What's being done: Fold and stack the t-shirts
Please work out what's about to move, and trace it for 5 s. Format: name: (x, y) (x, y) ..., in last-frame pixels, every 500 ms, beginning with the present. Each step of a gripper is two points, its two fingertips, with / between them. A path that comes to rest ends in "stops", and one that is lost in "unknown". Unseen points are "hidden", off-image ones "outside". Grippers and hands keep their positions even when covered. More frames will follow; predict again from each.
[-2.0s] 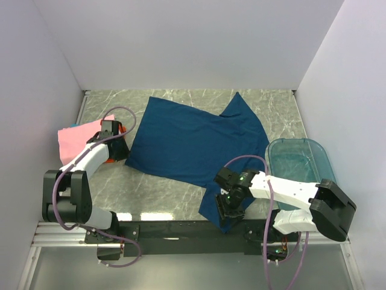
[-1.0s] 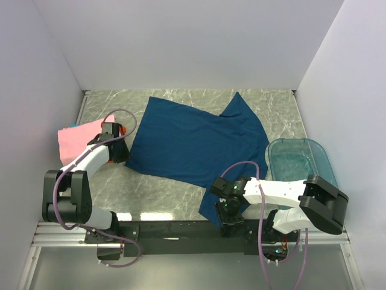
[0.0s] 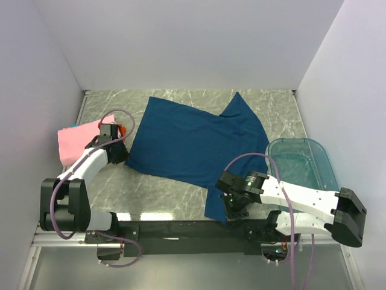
dark blue t-shirt: (203, 150) (203, 149) (204, 146) (203, 140) (203, 137) (203, 136) stops
robot's left gripper: (127, 158)/(127, 158) (126, 158)/(126, 158) (132, 140)/(132, 140) (136, 126)/(136, 126) (141, 116)/(141, 116) (140, 116)/(140, 116) (141, 117)/(141, 117) (138, 115)/(147, 110) (152, 137)/(161, 131) (142, 133)/(150, 127) (140, 130)/(149, 124)
robot's right gripper: (228, 227)/(228, 227) (233, 222)/(233, 222) (238, 191)/(238, 191) (249, 159)/(249, 159) (253, 143)/(253, 143) (253, 136)/(253, 136) (251, 131)/(251, 131) (244, 127)/(257, 129) (243, 151)/(255, 154) (241, 166)/(253, 169) (244, 171)/(256, 173)

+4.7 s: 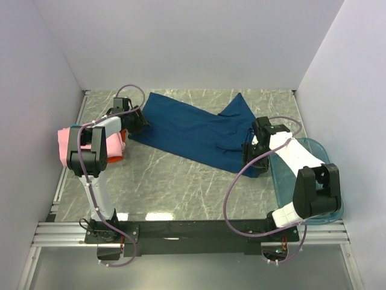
robot's left gripper: (142, 131)/(150, 125) (140, 129)/(149, 124) (139, 129)/(148, 124) (138, 127)/(147, 122) (138, 127)/(147, 121) (159, 125)/(169, 120) (165, 136)/(175, 132) (165, 136)/(175, 132) (165, 138)/(175, 133) stops
robot's right gripper: (242, 172)/(254, 174) (246, 171)/(256, 173) (248, 174)/(252, 175) (251, 175)/(254, 176) (244, 160)/(253, 162) (231, 147)/(240, 149) (230, 144)/(238, 146) (230, 146)/(237, 147) (231, 139)/(231, 139) (221, 132)/(221, 132) (215, 128)/(215, 128)

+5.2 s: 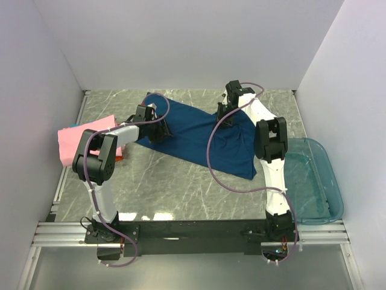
dark blue t-shirt: (200, 135) (199, 135) (199, 135) (199, 135) (198, 136) (199, 145) (199, 154) (199, 159) (199, 159) (199, 161) (198, 167)
robot's left gripper: (163, 140)/(173, 136) (162, 142)/(172, 137) (162, 135)/(173, 130) (150, 128)/(160, 122) (146, 132)/(156, 126) (146, 136)/(155, 130) (143, 152)/(152, 145) (143, 161)/(153, 152) (152, 156)/(162, 148) (149, 162)/(159, 155) (148, 170)/(158, 163)
robot's right gripper: (213, 129)/(214, 130) (210, 119)/(215, 121) (219, 114)/(223, 117) (224, 150)/(229, 152) (227, 166)/(232, 168) (230, 179)/(235, 181) (233, 187)/(239, 190) (237, 181)/(243, 184) (215, 175)/(220, 177) (214, 184)/(219, 185) (217, 193)/(222, 195)

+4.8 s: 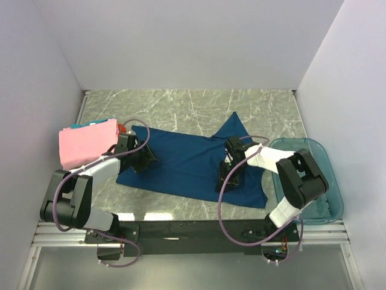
robot's left gripper: (148, 167)/(158, 160) (146, 176)/(157, 168) (145, 140)/(158, 133) (148, 133)/(161, 127) (147, 134)/(160, 128) (146, 135)/(159, 129) (145, 137)/(157, 131) (141, 139)/(153, 133) (138, 130)/(150, 126) (133, 130)/(143, 127) (132, 132)/(139, 129)
robot's right gripper: (216, 191)/(221, 192) (219, 199)/(224, 200) (221, 151)/(227, 152) (227, 118)/(233, 119) (230, 120)/(236, 122) (227, 118)/(233, 120) (228, 118)/(229, 118) (231, 120)/(231, 120) (246, 121)/(246, 121) (252, 121)/(252, 121) (253, 121)/(253, 121)

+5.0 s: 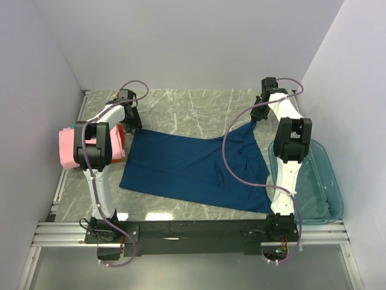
dark blue t-shirt: (201, 169) (201, 169) (202, 168) (204, 162) (204, 159) (203, 163) (202, 168) stops
robot's left gripper: (133, 132)/(140, 130) (137, 131)/(139, 130) (140, 129)/(140, 129) (144, 118)/(144, 118) (143, 120)/(143, 120) (140, 123)/(140, 123) (138, 132)/(138, 132) (135, 134)/(135, 134) (130, 136)/(137, 133) (149, 133)/(156, 130) (156, 141)/(162, 139)
robot's right gripper: (253, 121)/(253, 121) (253, 121)/(253, 121) (253, 118)/(253, 118) (256, 104)/(256, 104) (259, 109)/(259, 109) (256, 134)/(256, 134) (255, 152)/(255, 152) (257, 163)/(257, 163) (250, 186)/(250, 186) stops

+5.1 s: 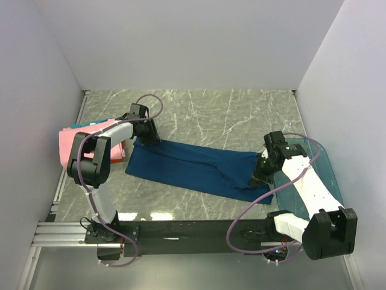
robot's left gripper: (155, 144)/(161, 141) (150, 147)/(156, 145) (146, 155)/(153, 152) (148, 147)/(154, 144) (152, 145)/(158, 143) stops
robot's right gripper: (249, 185)/(249, 185) (249, 185)/(249, 185) (249, 185)/(249, 185) (251, 185)/(251, 185) (255, 171)/(260, 173) (230, 179)/(234, 179) (230, 184)/(235, 184) (233, 186)/(235, 186) (235, 187)/(235, 187) (227, 188)/(227, 188) (219, 192)/(219, 192)

